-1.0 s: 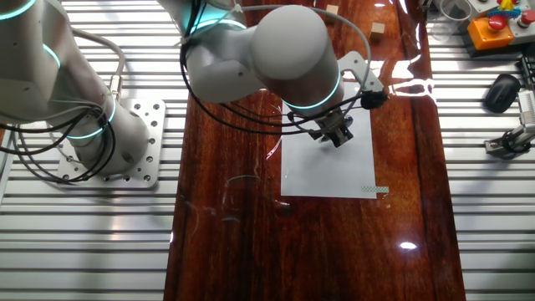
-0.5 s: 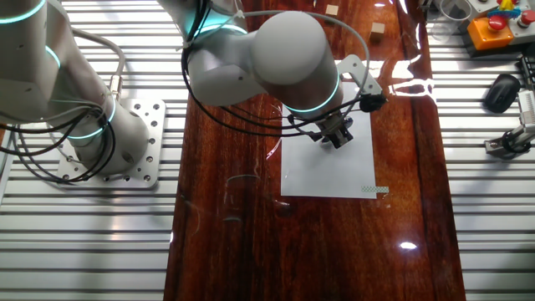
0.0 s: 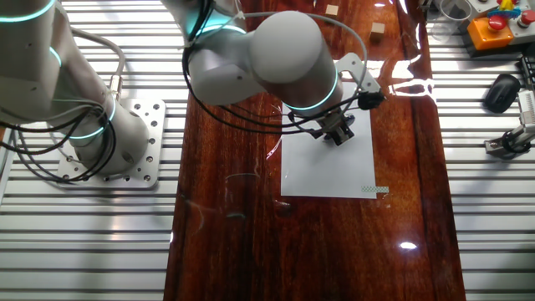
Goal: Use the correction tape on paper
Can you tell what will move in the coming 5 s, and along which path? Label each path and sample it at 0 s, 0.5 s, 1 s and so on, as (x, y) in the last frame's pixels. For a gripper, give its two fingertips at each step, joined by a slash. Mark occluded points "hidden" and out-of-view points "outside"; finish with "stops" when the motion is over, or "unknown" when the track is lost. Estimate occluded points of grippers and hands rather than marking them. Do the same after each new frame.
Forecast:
correction tape dispenser: (339, 128) (347, 129) (354, 127) (351, 126) (348, 128) (344, 129) (348, 129) (351, 128) (354, 127) (354, 125) (342, 130)
gripper: (339, 128)/(342, 132) (345, 130)/(348, 134) (351, 128)/(354, 132) (348, 126)/(351, 130) (344, 128)/(347, 133) (340, 131)/(344, 135) (342, 129)/(345, 134) (350, 128)/(353, 132) (352, 127)/(355, 131) (350, 126)/(353, 131) (340, 132)/(344, 137)

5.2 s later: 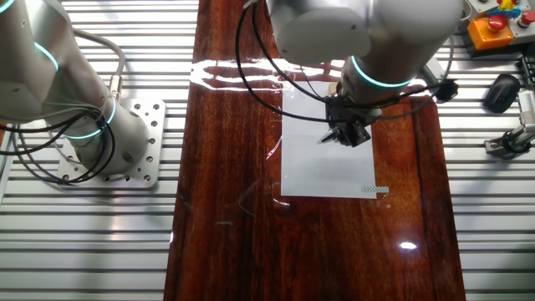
correction tape dispenser: (338, 132) (336, 131) (336, 128) (340, 122) (341, 116) (341, 116) (341, 119) stops
gripper: (335, 134)/(338, 139) (334, 134)/(337, 139) (335, 131)/(337, 136) (339, 122)/(341, 127) (339, 118)/(341, 123) (339, 114)/(342, 119) (338, 112)/(343, 121) (337, 122)/(345, 136) (337, 136)/(345, 149) (342, 142)/(342, 142) (355, 158)/(355, 158)

